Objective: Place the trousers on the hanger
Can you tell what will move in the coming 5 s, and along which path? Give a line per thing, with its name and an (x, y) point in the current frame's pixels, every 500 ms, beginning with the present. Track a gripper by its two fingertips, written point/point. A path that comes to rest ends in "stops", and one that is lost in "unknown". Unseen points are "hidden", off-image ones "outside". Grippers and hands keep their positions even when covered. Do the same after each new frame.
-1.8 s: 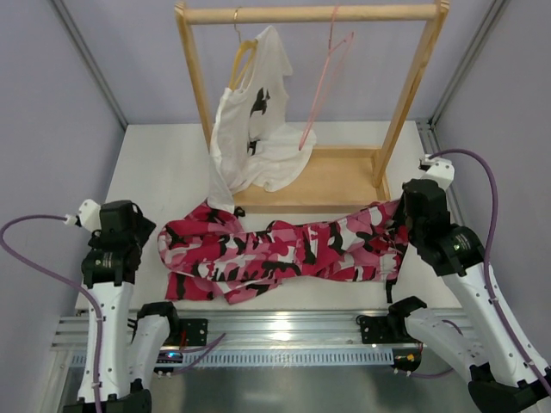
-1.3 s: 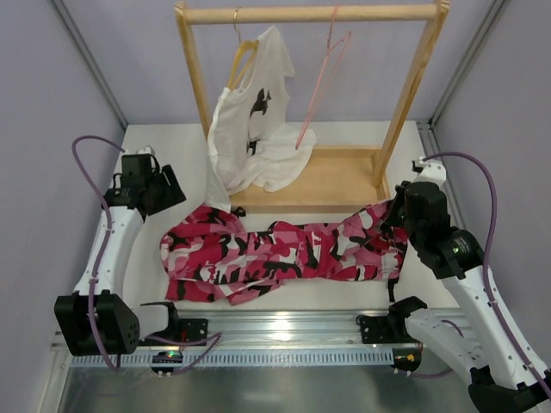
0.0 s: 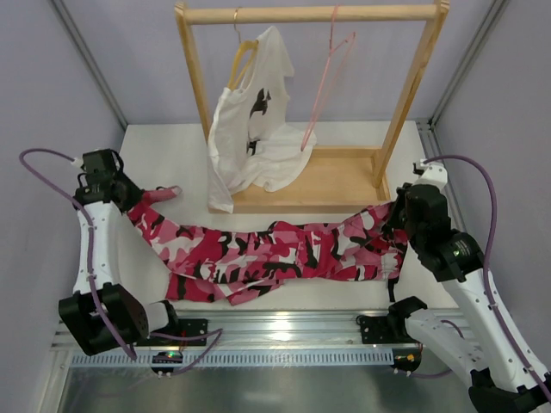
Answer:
pink camouflage trousers: (278, 251) (282, 244) (289, 225) stops
robot's left gripper: (139, 198)/(139, 198) (131, 204)/(131, 204) (103, 173)/(103, 173) (122, 204)/(125, 190) (150, 209)/(157, 193) (145, 199)/(156, 181) (146, 196)/(146, 196) (147, 196)/(147, 196) (138, 197)/(138, 196) (130, 187)/(130, 187) (126, 183)/(126, 183)
robot's right gripper: (394, 205)/(394, 205) (421, 189)/(421, 189) (444, 189)/(445, 189) (431, 188)/(431, 188) (419, 190)/(419, 190) (422, 188)/(422, 188) (422, 188)/(422, 188) (428, 183)/(429, 183) (437, 177)/(437, 177) (440, 171)/(440, 171) (427, 174)/(427, 174)

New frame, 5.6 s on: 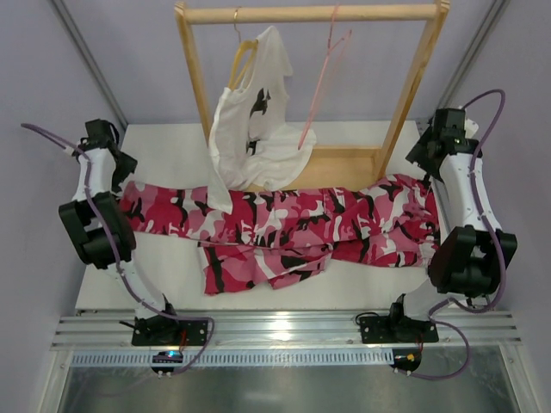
robot's left gripper: (122, 189)/(133, 173) (208, 220)/(228, 215) (201, 261)/(226, 252) (191, 279)/(211, 267) (229, 258)/(229, 258) (293, 248)/(297, 248) (277, 228)/(299, 232) (230, 248)/(250, 242) (242, 253)/(261, 246) (241, 258)/(259, 250) (264, 257)/(273, 255)
robot's right gripper: (414, 164)/(435, 178) (407, 227)/(421, 242) (394, 238)/(407, 253) (385, 233)/(399, 246) (383, 228)/(397, 241) (382, 225)/(396, 238) (375, 219)/(388, 230) (327, 225)/(339, 229) (280, 238)/(296, 243) (295, 269)/(309, 271) (293, 265)/(306, 268)

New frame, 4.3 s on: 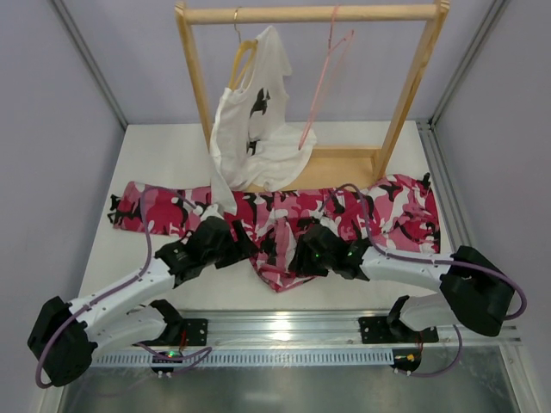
robot's left gripper: (238, 256)/(257, 248) (253, 256)/(269, 250) (270, 271)/(271, 271) (259, 267)/(276, 260) (264, 266)/(281, 256) (264, 262)/(278, 251) (272, 254)/(272, 254) (216, 223)/(216, 223) (154, 209)/(154, 209) (117, 205)/(118, 204) (117, 194)/(118, 194)
robot's right gripper: (290, 266)/(304, 269) (293, 266)/(307, 269) (292, 265)/(305, 267) (290, 264)/(303, 266) (289, 264)/(302, 266) (290, 265)/(302, 267) (291, 264)/(305, 267) (346, 227)/(364, 240) (413, 244)/(426, 266) (418, 256)/(428, 276) (418, 257)/(427, 277)

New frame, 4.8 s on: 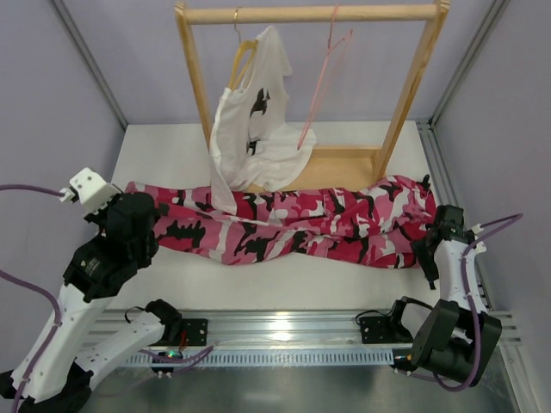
pink camouflage trousers: (283, 224) (284, 224) (285, 225) (284, 230) (282, 237) (281, 244) stops
robot's left gripper: (115, 195)/(115, 195) (118, 203)/(118, 202) (104, 198)/(104, 197) (82, 203)/(83, 203) (81, 230)/(81, 229) (102, 245)/(102, 245) (97, 250)/(111, 229) (113, 266)/(122, 248) (132, 272)/(133, 269) (130, 255)/(131, 254) (114, 251)/(120, 236)
robot's right gripper: (417, 257)/(427, 277) (419, 257)/(428, 275) (433, 269)/(433, 269) (453, 275)/(453, 275) (456, 274)/(457, 274) (483, 264)/(483, 264) (455, 244)/(455, 245) (453, 233)/(453, 233) (448, 228)/(448, 229) stops

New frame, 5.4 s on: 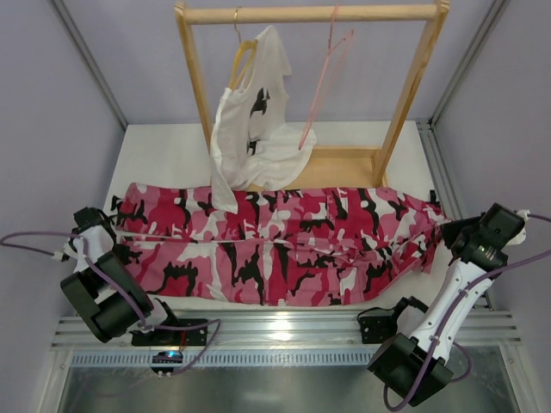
pink camouflage trousers: (277, 245) (277, 245) (277, 245) (279, 241) (283, 235) (287, 242) (288, 245) (290, 243) stops
robot's left gripper: (121, 280)/(125, 265) (116, 290)/(121, 274) (119, 293)/(123, 277) (124, 281)/(124, 281) (93, 230)/(93, 230) (84, 227)/(84, 226) (89, 224)/(90, 223) (106, 212)/(106, 212) (113, 201)/(113, 200) (111, 210)/(111, 210) (116, 214)/(116, 214)
robot's right gripper: (443, 227)/(443, 228) (442, 227)/(442, 227) (442, 227)/(443, 228) (447, 230)/(447, 231) (489, 236)/(489, 236) (503, 274)/(503, 274) (494, 269)/(494, 270) (485, 247)/(486, 248) (484, 246)/(484, 247) (485, 243)/(485, 244) (483, 238)/(483, 238)

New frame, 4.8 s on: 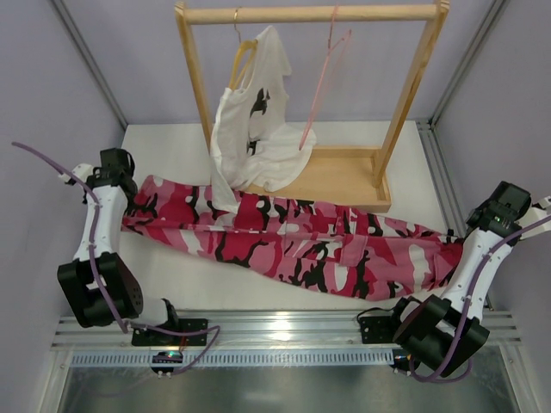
robot's left gripper: (111, 219)/(111, 219) (128, 194)/(128, 194) (141, 185)/(141, 184) (130, 180)/(140, 170) (130, 206)/(140, 196) (143, 209)/(150, 202) (138, 213)/(147, 205) (138, 216)/(145, 209) (138, 217)/(139, 217) (133, 220)/(137, 217) (137, 217)/(143, 210)
robot's right gripper: (484, 241)/(485, 242) (480, 234)/(480, 234) (471, 228)/(471, 229) (455, 207)/(462, 222) (410, 175)/(424, 189) (405, 167)/(420, 180) (406, 167)/(421, 180) (404, 169)/(418, 182) stops

